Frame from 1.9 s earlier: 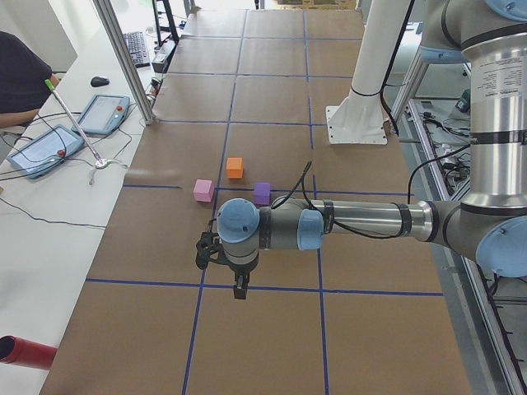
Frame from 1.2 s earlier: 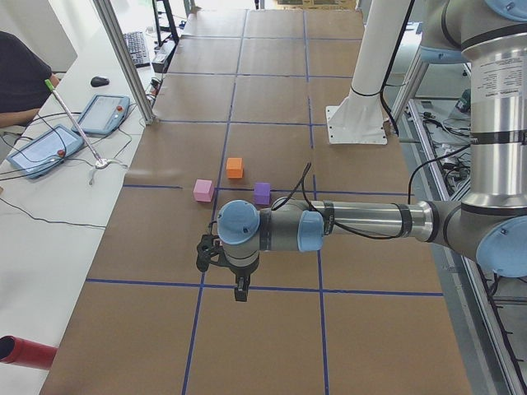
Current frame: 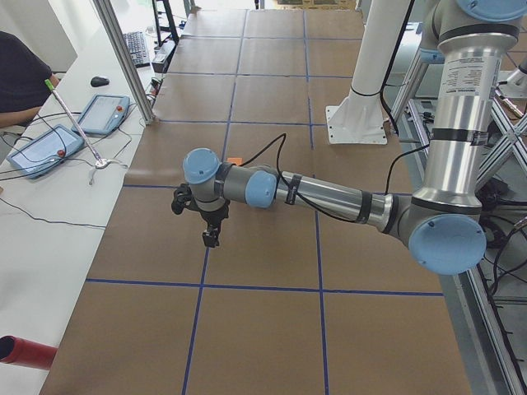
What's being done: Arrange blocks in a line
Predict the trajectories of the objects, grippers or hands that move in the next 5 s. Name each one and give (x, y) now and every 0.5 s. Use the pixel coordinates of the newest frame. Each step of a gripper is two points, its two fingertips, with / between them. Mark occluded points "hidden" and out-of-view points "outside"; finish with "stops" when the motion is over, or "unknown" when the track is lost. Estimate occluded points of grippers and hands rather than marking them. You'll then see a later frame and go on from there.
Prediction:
robot's left gripper: (216, 244)/(225, 219) (212, 198)/(220, 177) (225, 177)/(231, 159) (233, 172)/(237, 155) (235, 171)/(237, 154) (237, 172)/(239, 156) (239, 175)/(241, 159) (238, 178)/(240, 161) (236, 178)/(238, 161) stops

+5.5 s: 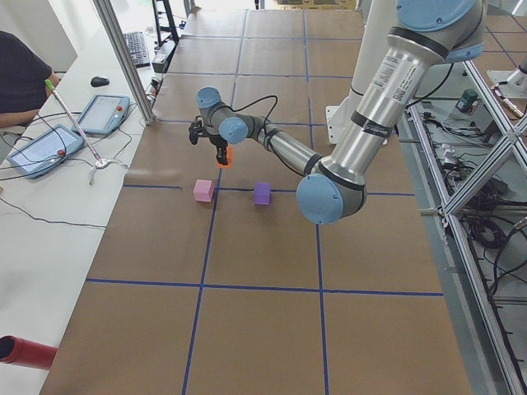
orange cube: (224, 157) (224, 169) (224, 181) (229, 190) (231, 192) stops
robot's left gripper: (225, 165)/(227, 155) (221, 175)/(222, 163) (225, 189)/(227, 177) (230, 197)/(232, 186) (232, 200)/(234, 189) (234, 200)/(236, 189) (234, 201)/(236, 190) (234, 200)/(237, 189) (234, 202)/(237, 186) (233, 201)/(237, 183) (230, 196)/(234, 178)

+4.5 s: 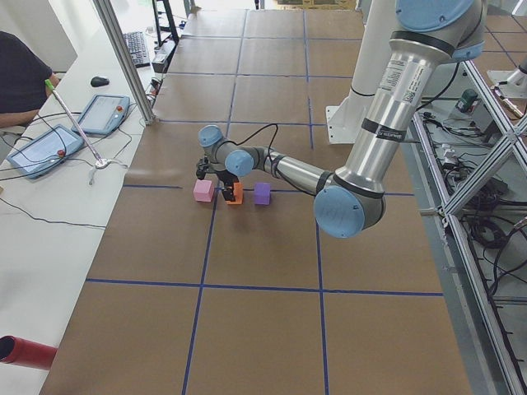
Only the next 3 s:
robot's left gripper: (233, 201)/(237, 184) (231, 197)/(235, 179) (221, 186)/(224, 167) (201, 199)/(209, 178) (206, 246)/(218, 223) (223, 268)/(233, 241) (231, 281)/(236, 252)

